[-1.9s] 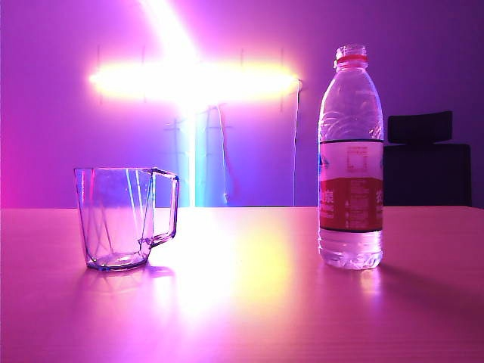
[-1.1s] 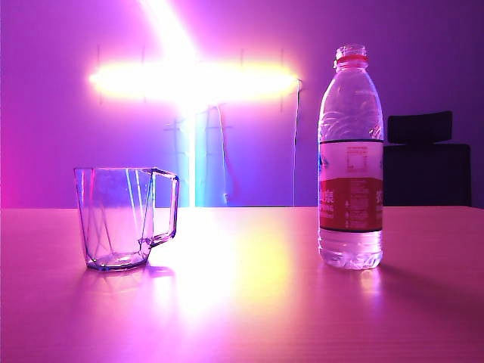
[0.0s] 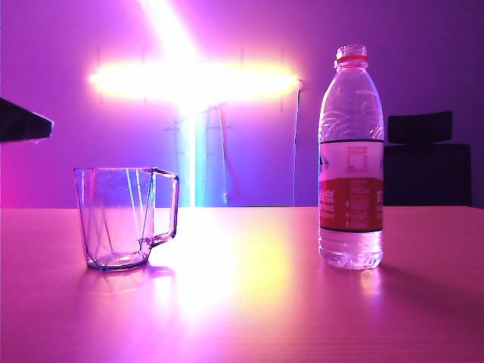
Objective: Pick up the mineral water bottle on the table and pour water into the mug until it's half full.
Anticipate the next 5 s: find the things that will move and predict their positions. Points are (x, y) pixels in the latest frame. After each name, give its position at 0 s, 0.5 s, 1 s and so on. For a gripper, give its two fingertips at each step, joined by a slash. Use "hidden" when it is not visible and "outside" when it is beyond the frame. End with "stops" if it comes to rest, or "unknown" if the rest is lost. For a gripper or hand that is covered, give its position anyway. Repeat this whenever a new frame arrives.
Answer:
clear water bottle with red label: (351, 160) (351, 160) (349, 160) (350, 160) (339, 115) (275, 116) (224, 128) (220, 138) (228, 145) (235, 147) (236, 144)
robot's left gripper: (55, 156)/(55, 156) (55, 155)/(55, 155) (55, 155)/(55, 155) (55, 155)/(55, 155) (44, 154)/(44, 154) (4, 145)/(4, 145) outside stops
robot's right gripper: outside (363, 170)/(416, 176) (310, 190)/(359, 196) (312, 187)/(349, 192) (312, 149)/(341, 153) (243, 143)/(267, 132) (212, 166)/(227, 141) (228, 177)/(235, 146) (247, 177)/(246, 145) (257, 173)/(252, 140) (259, 171)/(253, 138)

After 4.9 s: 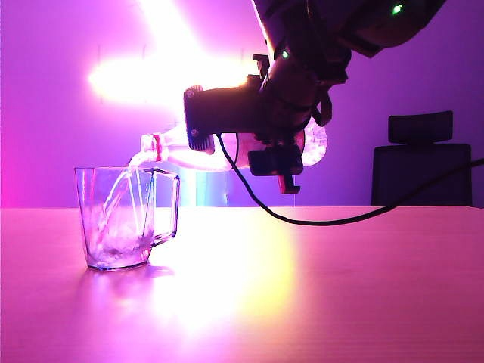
clear water bottle with red label: (236, 144) (237, 144) (238, 143) (239, 141) (237, 139) (238, 142) (246, 155) (276, 161) (303, 161) (303, 160) (312, 160)
robot's right gripper: (258, 171)/(252, 139) (260, 170)/(254, 138) (260, 169)/(254, 137) (259, 169)/(255, 136) (255, 175)/(259, 143) (239, 171)/(261, 148) (222, 187)/(255, 180) (249, 194)/(283, 196) (270, 196)/(315, 200) (272, 224)/(329, 228) (294, 220)/(354, 227)

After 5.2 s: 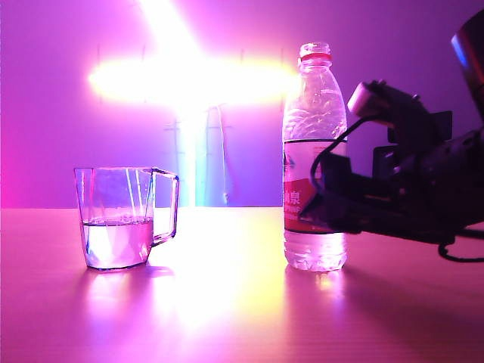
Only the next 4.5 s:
robot's right gripper: (302, 219)/(363, 227) (326, 180)/(388, 198) (370, 137)/(391, 147) (415, 94)/(415, 94) (435, 57)/(435, 57) (438, 57)/(438, 57) outside outside outside outside

